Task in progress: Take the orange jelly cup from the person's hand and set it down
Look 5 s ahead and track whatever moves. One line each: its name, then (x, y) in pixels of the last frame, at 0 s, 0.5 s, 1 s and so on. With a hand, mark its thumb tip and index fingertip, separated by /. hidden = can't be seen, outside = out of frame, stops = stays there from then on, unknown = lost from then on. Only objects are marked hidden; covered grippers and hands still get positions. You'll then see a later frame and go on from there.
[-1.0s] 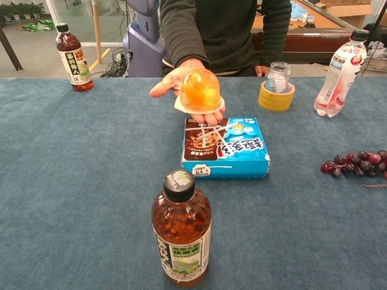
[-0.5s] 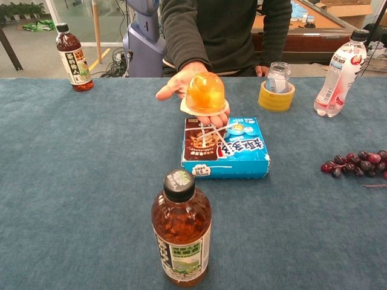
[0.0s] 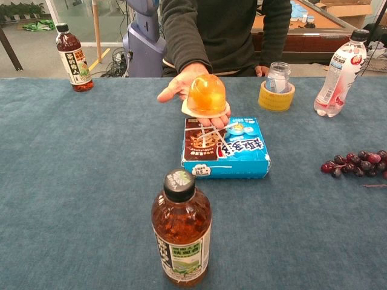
orange jelly cup: (206, 97) (205, 97) (204, 97) (204, 97) (204, 97) (204, 100) (198, 94) (221, 69) (270, 91) (292, 119) (290, 142)
human hand on the left: (159, 99)/(206, 126) (158, 100)/(204, 126) (156, 101)/(203, 126) (156, 101)/(203, 126) (157, 101)/(203, 126) (158, 104)/(204, 129) (151, 100)/(196, 124) (152, 97)/(195, 119) (151, 99)/(194, 120) stops
black and white robot hand: outside (297, 94)/(267, 37) (253, 97)/(227, 48) (222, 104)/(199, 61) (210, 109)/(189, 74) (205, 105)/(190, 85) (198, 98)/(186, 78) (223, 73)/(207, 51) (272, 94)/(256, 73) (294, 123)/(278, 104) (300, 140)/(279, 111)

